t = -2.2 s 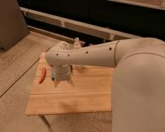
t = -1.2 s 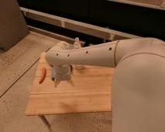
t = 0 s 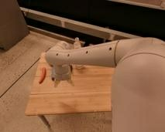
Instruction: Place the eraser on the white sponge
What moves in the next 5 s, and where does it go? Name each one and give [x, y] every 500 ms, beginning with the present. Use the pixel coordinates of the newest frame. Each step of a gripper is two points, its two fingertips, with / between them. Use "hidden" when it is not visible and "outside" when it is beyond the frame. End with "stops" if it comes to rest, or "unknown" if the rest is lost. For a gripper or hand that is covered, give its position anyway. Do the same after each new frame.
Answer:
robot's right gripper: [57, 87]/[73, 85] [61, 74]/[76, 75] [65, 75]/[79, 77] [65, 72]/[79, 73] [66, 70]/[79, 70] [65, 68]/[79, 68] [63, 65]/[76, 65] [62, 68]/[75, 68] [64, 69]/[76, 68] [64, 71]/[73, 70] [67, 70]/[68, 70]

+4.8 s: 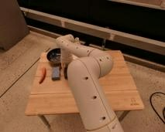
black eraser: [68, 72] [67, 68] [66, 64] [64, 63] [60, 64] [55, 66] [54, 68] [54, 70] [55, 71] stops
robot's right gripper: [66, 71]/[70, 70] [69, 65]/[70, 65] [68, 60]/[69, 60] [61, 59]/[62, 58] [55, 60]/[56, 60] [53, 63]/[54, 63] [54, 66]/[55, 65] [55, 68]/[56, 68] [50, 69]/[59, 68] [48, 69]/[62, 67] [49, 69]/[62, 66]

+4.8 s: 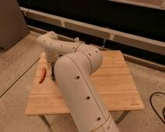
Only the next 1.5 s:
robot's right gripper: [48, 69]/[62, 67] [49, 66]/[62, 64] [50, 62]/[64, 59] [50, 62]/[64, 59]

